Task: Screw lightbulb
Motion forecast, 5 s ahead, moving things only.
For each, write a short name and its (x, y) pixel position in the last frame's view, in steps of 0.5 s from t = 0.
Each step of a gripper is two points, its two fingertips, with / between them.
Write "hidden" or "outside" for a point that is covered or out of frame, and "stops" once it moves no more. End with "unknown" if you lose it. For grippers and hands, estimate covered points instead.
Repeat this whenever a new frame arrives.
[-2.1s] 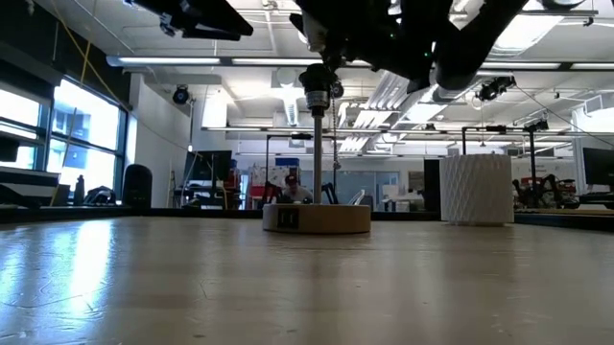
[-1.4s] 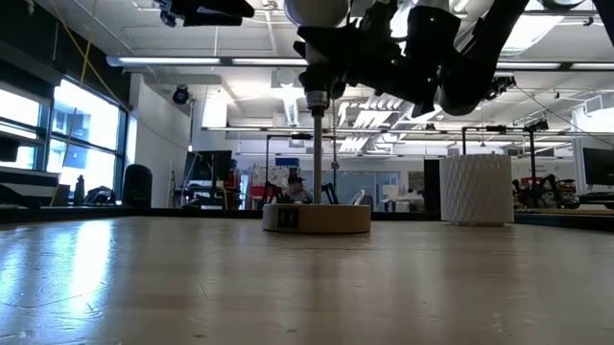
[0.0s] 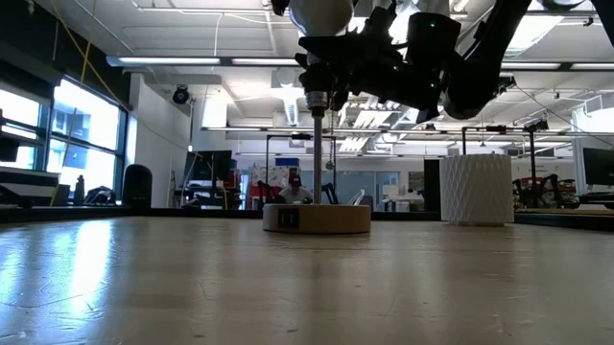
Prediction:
white light bulb: (320, 27) (320, 27) (332, 24) (333, 25) (332, 26) (348, 21) (349, 25) (346, 32) (343, 37) stops
lamp with round wooden base: (317, 149) (317, 149) (341, 149) (345, 150) (339, 153) stops
robot's left gripper: (332, 2)/outside outside outside outside outside outside outside outside outside outside (335, 32)/(335, 32)
robot's right gripper: (298, 51)/(294, 65) (309, 48)/(304, 61) (338, 50)/(335, 60) (339, 53)/(337, 63) (334, 54)/(334, 62) (350, 38)/(350, 48) (331, 55)/(332, 64) (333, 54)/(333, 63) (335, 65)/(336, 73) (333, 71)/(335, 79) (333, 77)/(335, 85)

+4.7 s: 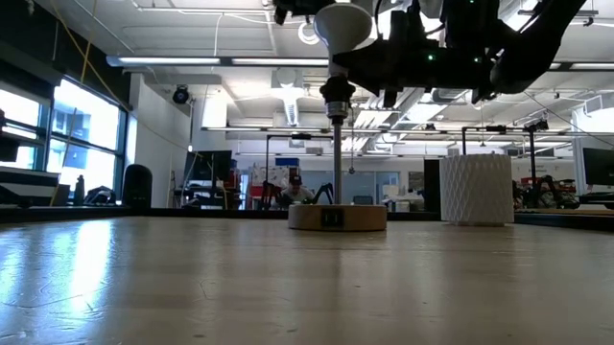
robot's left gripper: (336, 14)/(337, 13) (335, 32)/(335, 32) (337, 21)/(337, 21) (333, 11)/(333, 10) (332, 12)/(332, 11) (332, 9)/(332, 9) (331, 12)/(331, 12) (333, 7)/(333, 7) (334, 5)/(334, 5) (334, 5)/(334, 5) outside
robot's right gripper: (333, 76)/(335, 84) (333, 78)/(336, 90) (353, 45)/(354, 63) (369, 34)/(370, 53) (369, 40)/(371, 60) (366, 44)/(367, 66) (331, 62)/(334, 83) (323, 54)/(324, 69) (321, 51)/(322, 59) (321, 54)/(322, 62) (323, 68)/(325, 77)

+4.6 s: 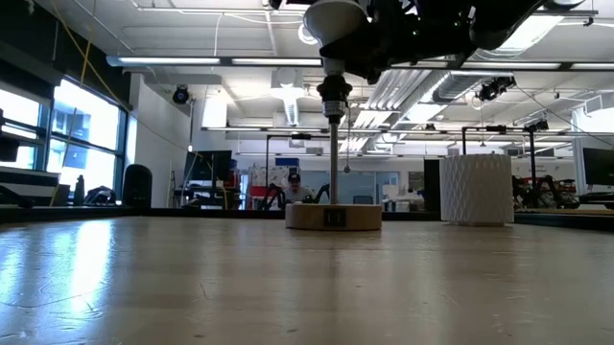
robot's left gripper: (334, 5)/(334, 5) outside outside (331, 0)/(331, 0) outside outside outside (311, 12)/(311, 11) (307, 19)/(307, 19) (294, 3)/(294, 3) outside
robot's right gripper: (322, 55)/(322, 63) (322, 64)/(325, 73) (322, 58)/(324, 68) (331, 49)/(332, 60) (354, 52)/(354, 62) (380, 62)/(383, 73) (369, 41)/(373, 57) (360, 32)/(362, 45) (366, 37)/(369, 48) (371, 59)/(373, 66) (350, 70)/(352, 81)

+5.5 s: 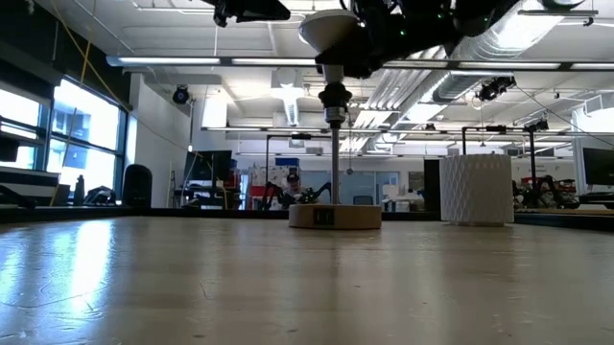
robot's left gripper: (288, 16)/(288, 16) (285, 18)/(285, 17) (284, 16)/(284, 16) outside (321, 20)/(321, 20) (329, 23)/(329, 23) (328, 23)/(328, 23) (328, 21)/(328, 21) (326, 20)/(326, 20) (327, 17)/(327, 17) (320, 12)/(320, 12)
robot's right gripper: (317, 62)/(319, 71) (319, 48)/(320, 58) (318, 54)/(319, 65) (317, 63)/(318, 72) (318, 72)/(319, 79) (317, 67)/(318, 82) (347, 71)/(346, 83) (365, 50)/(367, 64) stops

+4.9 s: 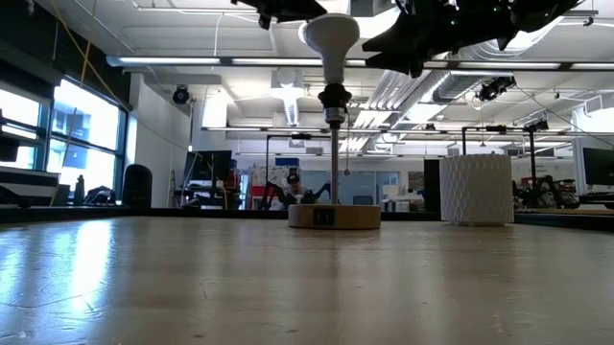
white light bulb: (332, 47) (322, 51) (325, 50) (327, 49) (328, 44) (335, 22) (346, 14) (344, 27) (341, 37) (333, 40) (324, 40)
lamp with round wooden base: (335, 156) (335, 156) (335, 156) (335, 156) (334, 156) (335, 156) (335, 156) (335, 156) (333, 156) (323, 154) (318, 153)
robot's left gripper: (323, 15)/(323, 15) (319, 9)/(319, 9) (316, 15)/(316, 15) (322, 25)/(322, 25) (323, 18)/(323, 18) (274, 50)/(274, 50) (289, 96)/(292, 95) (329, 116)/(339, 110) (344, 122)/(352, 117) (336, 118)/(339, 112) (331, 118)/(332, 111)
robot's right gripper: (363, 50)/(366, 64) (363, 48)/(366, 62) (348, 67)/(350, 87) (328, 50)/(322, 72) (326, 58)/(321, 69) (328, 39)/(325, 49) (334, 14)/(331, 25) (339, 35)/(335, 46) (334, 50)/(331, 60) (326, 53)/(323, 64) (306, 54)/(303, 65)

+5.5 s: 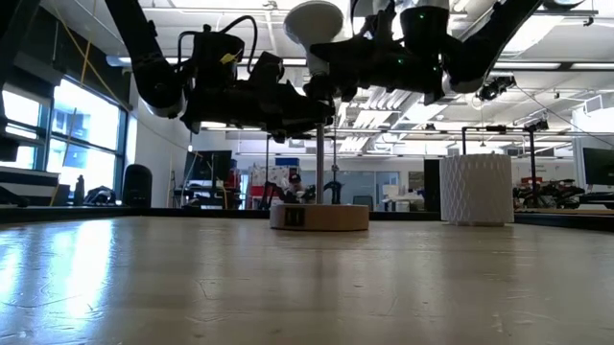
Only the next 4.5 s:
robot's left gripper: (331, 120)/(332, 113) (328, 117)/(333, 114) (315, 115)/(324, 114) (315, 115)/(326, 114) (307, 111)/(320, 112) (319, 105)/(321, 97) (318, 99)/(325, 95) (319, 105)/(332, 100) (306, 100)/(326, 97) (323, 104)/(325, 94)
robot's right gripper: (311, 60)/(307, 70) (306, 71)/(305, 80) (302, 77)/(308, 83) (303, 73)/(310, 82) (302, 72)/(308, 81) (301, 72)/(308, 80) (301, 70)/(307, 79) (307, 73)/(316, 81) stops

